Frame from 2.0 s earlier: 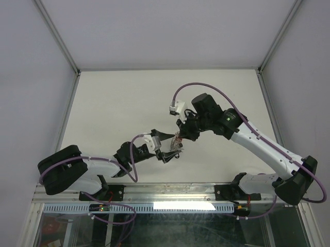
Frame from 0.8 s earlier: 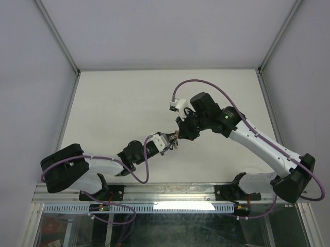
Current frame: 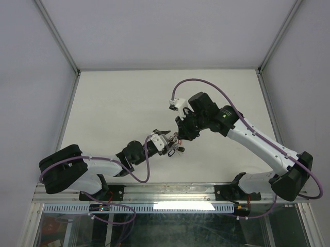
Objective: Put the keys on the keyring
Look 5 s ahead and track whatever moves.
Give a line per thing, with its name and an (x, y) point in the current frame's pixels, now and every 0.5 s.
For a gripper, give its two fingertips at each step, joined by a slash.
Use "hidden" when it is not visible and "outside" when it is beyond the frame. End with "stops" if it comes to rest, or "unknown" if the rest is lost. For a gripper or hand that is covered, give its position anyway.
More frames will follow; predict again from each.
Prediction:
large keyring with yellow sleeve and tagged keys: (175, 143) (178, 146) (180, 150) (180, 151) (180, 152) (180, 153) (178, 150) (176, 150) stops
robot's left gripper: (171, 132)/(177, 139) (172, 138)/(176, 146) (176, 141)/(178, 147) (179, 141)/(181, 146) (182, 144)/(182, 148) (183, 147)/(183, 147) (179, 144)/(179, 145) (175, 144)/(175, 145) stops
robot's right gripper: (179, 137)/(179, 137) (182, 141)/(182, 141) (184, 145)/(184, 145) (183, 147)/(183, 147) (184, 148)/(184, 148) (184, 150)/(184, 150) (181, 146)/(182, 142) (178, 136)/(181, 134) (180, 140)/(182, 139) (180, 143)/(181, 143) (178, 145)/(180, 144)

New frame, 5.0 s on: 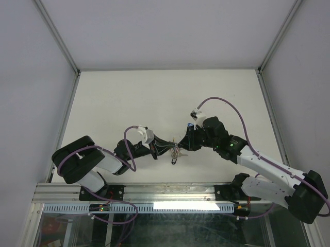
robot's left gripper: (175, 144)/(175, 145) (175, 144)/(175, 145) (175, 144)/(175, 145) (175, 145)/(176, 146) (176, 145)/(176, 145) (176, 145)/(176, 145) (176, 145)/(176, 146) (176, 145)/(176, 146) (176, 145)/(176, 146) (173, 136)/(175, 143) (168, 123)/(176, 134)
robot's right gripper: (178, 145)/(180, 144) (177, 146)/(179, 146) (182, 146)/(184, 143) (176, 147)/(177, 144) (176, 148)/(177, 145) (176, 151)/(177, 148) (175, 150)/(176, 147) (175, 150)/(176, 147) (175, 148)/(175, 148) (177, 145)/(177, 145) (177, 132)/(177, 132)

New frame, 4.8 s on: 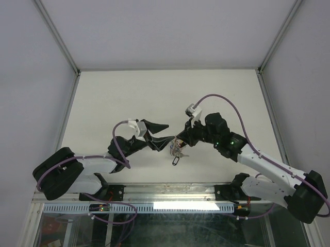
large keyring with yellow sleeve and tagged keys: (176, 147) (178, 142) (177, 140) (179, 138) (177, 135) (177, 134) (178, 134) (180, 135) (182, 135) (182, 133) (182, 130)
robot's left gripper: (169, 126)/(174, 136) (172, 124)/(182, 136) (172, 123)/(182, 134) (173, 125)/(180, 133) (174, 126)/(179, 131) (172, 124)/(179, 131) (172, 126)/(177, 131) (169, 124)/(178, 133) (169, 133)/(175, 142) (175, 137)/(181, 146) (179, 136)/(183, 143)
robot's right gripper: (177, 136)/(177, 136) (180, 130)/(180, 130) (180, 130)/(180, 130) (180, 130)/(180, 130) (181, 131)/(181, 131) (180, 132)/(180, 132) (179, 135)/(179, 135) (180, 137)/(180, 137) (185, 131)/(185, 131) (186, 127)/(186, 127) (185, 123)/(185, 123)

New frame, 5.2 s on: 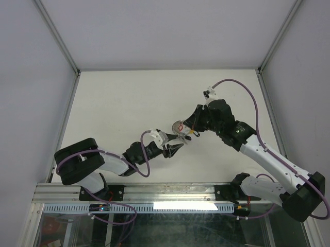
large keyring with yellow sleeve and tagged keys: (182, 129) (182, 129) (182, 129) (183, 129) (186, 129) (187, 131) (188, 133) (183, 136) (186, 154) (189, 165) (190, 166)
robot's left gripper: (179, 136)/(183, 143) (178, 130)/(185, 138) (182, 129)/(184, 131) (181, 128)/(181, 128) (181, 127)/(181, 127) (179, 129)/(180, 129) (175, 133)/(180, 139) (174, 135)/(177, 142) (170, 133)/(172, 140) (173, 131)/(175, 138) (167, 124)/(176, 135)
robot's right gripper: (184, 122)/(184, 122) (184, 122)/(184, 122) (184, 122)/(184, 122) (185, 122)/(185, 122) (186, 126)/(186, 126) (187, 126)/(187, 126) (191, 123)/(191, 123) (188, 125)/(188, 125) (186, 134)/(186, 134) (188, 131)/(189, 130) (188, 143)/(194, 143)

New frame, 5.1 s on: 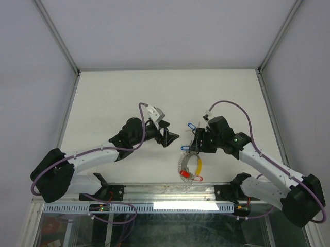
large keyring with yellow sleeve and tagged keys: (190, 166) (190, 166) (189, 166) (188, 158) (190, 130) (188, 114) (187, 109) (189, 114) (188, 112) (186, 110) (184, 107)
robot's left gripper: (170, 125)/(179, 135) (179, 150)/(184, 158) (184, 157)/(186, 161) (182, 153)/(186, 158) (172, 129)/(181, 138) (164, 127)/(173, 136) (168, 122)/(176, 130) (188, 116)/(196, 126) (193, 118)/(199, 123) (196, 121)/(196, 121) (184, 108)/(184, 108)
robot's right gripper: (190, 149)/(198, 150) (195, 158)/(203, 162) (193, 162)/(200, 167) (197, 152)/(197, 152) (198, 127)/(198, 127) (193, 104)/(193, 104) (192, 105)/(192, 105) (191, 108)/(191, 108) (189, 107)/(189, 107) (189, 108)/(192, 107) (199, 109)/(207, 105)

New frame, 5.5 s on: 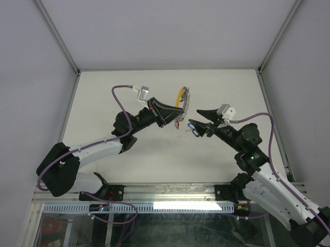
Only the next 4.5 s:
large keyring with yellow sleeve and tagged keys: (182, 104) (183, 109) (181, 117) (176, 121) (173, 123) (175, 125) (175, 127) (176, 127) (179, 129) (183, 132)
robot's left gripper: (183, 110)/(183, 110) (183, 115)/(183, 115) (183, 122)/(183, 123) (177, 125)/(178, 126) (176, 126)/(176, 127) (176, 129)/(177, 130) (177, 131)/(177, 131) (171, 119)/(174, 126) (159, 111)/(165, 120) (159, 112)/(165, 120)
robot's right gripper: (189, 119)/(196, 110) (186, 122)/(191, 113) (181, 125)/(184, 115) (196, 113)/(200, 98) (194, 111)/(197, 98) (179, 119)/(181, 106) (175, 117)/(176, 112) (178, 113)/(178, 111) (184, 120)/(186, 119) (192, 130)/(193, 128)

